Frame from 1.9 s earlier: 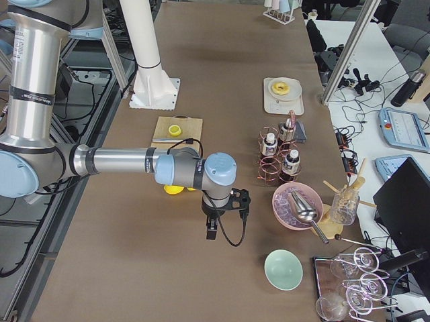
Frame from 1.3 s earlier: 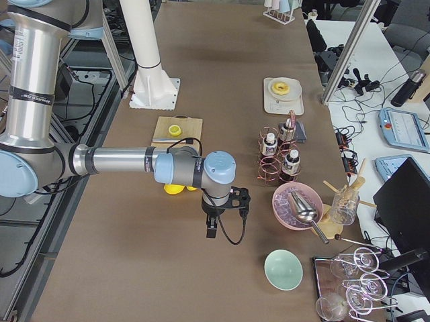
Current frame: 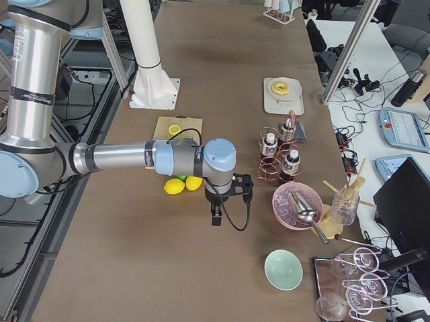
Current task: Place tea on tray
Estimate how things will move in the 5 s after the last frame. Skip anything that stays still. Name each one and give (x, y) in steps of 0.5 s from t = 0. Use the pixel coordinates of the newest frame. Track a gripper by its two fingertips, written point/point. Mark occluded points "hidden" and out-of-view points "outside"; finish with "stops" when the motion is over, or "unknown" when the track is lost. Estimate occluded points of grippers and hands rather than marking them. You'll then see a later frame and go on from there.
dark tea bottle with white cap: (268, 150) (268, 150) (268, 150) (268, 150) (268, 150) (268, 150) (268, 150) (268, 149) (266, 135) (264, 118) (261, 100)
robot's right gripper: (216, 199)/(216, 222) (233, 167)/(239, 188) (254, 133)/(258, 150) (267, 127)/(271, 142) (269, 131)/(270, 146) (268, 131)/(269, 143) (268, 132)/(269, 142) (268, 135)/(268, 140) (272, 130)/(273, 136) (276, 114)/(276, 120) (268, 83)/(268, 88)

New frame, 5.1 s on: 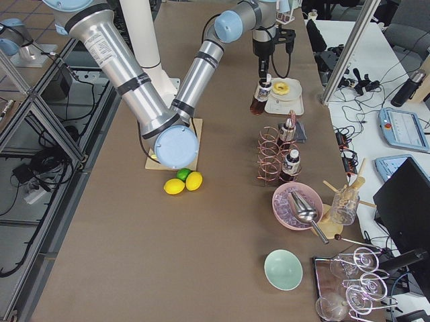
dark tea bottle with white cap: (261, 96) (249, 90) (238, 85) (226, 79) stops
robot's left gripper: outside outside outside outside outside outside outside/(248, 1) (249, 16)/(247, 19) (241, 38)/(240, 43) (227, 54)/(226, 62) (227, 60)/(226, 68)
robot's right gripper: (264, 77)/(264, 82) (241, 67)/(240, 71) (229, 62)/(228, 65) (227, 64)/(226, 67) (227, 65)/(225, 68) (229, 58)/(225, 68) (237, 65)/(234, 76) (241, 97)/(243, 109) (238, 137)/(242, 153) (228, 174)/(234, 194) (227, 183)/(233, 203)

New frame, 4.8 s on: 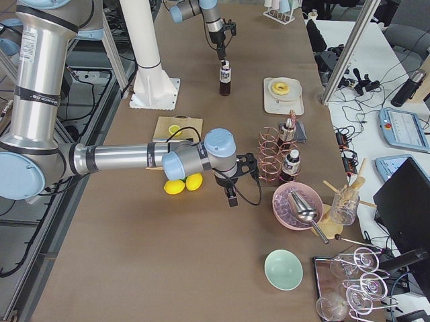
dark tea bottle with white cap: (225, 80) (225, 80) (225, 80) (225, 80) (225, 80) (225, 80) (225, 80) (227, 77) (246, 81) (265, 86) (283, 91)
robot's left gripper: (225, 59)/(224, 67) (228, 62)/(227, 70) (225, 64)/(224, 72) (225, 67)/(224, 71) (226, 66)/(226, 70) (229, 65)/(229, 69) (229, 66)/(228, 69) (231, 62)/(231, 65) (250, 62)/(250, 65) (275, 68)/(276, 72) (289, 76)/(290, 80)
robot's right gripper: (227, 182)/(233, 203) (227, 183)/(233, 203) (228, 183)/(234, 203) (228, 182)/(234, 203) (229, 181)/(234, 202) (229, 181)/(235, 202) (229, 181)/(235, 202) (229, 182)/(235, 203) (227, 189)/(229, 212) (223, 194)/(223, 217) (222, 196)/(221, 219)

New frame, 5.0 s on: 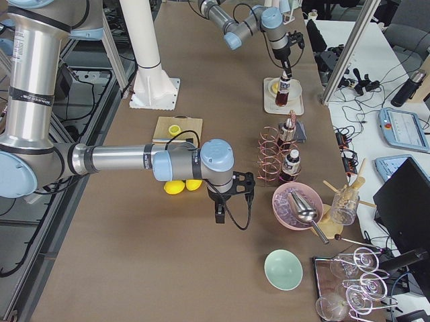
robot's left gripper: (289, 76)/(290, 80) (291, 81)/(292, 85) (290, 81)/(291, 86) (291, 69)/(293, 79) (276, 49)/(275, 58) (262, 23)/(259, 33) (248, 10)/(246, 18) outside/(238, 5) outside/(230, 2) stops
robot's right gripper: (222, 196)/(221, 219) (221, 197)/(220, 221) (221, 198)/(220, 221) (220, 198)/(219, 221) (215, 202)/(213, 225) (208, 210)/(205, 233) (207, 215)/(203, 239) stops

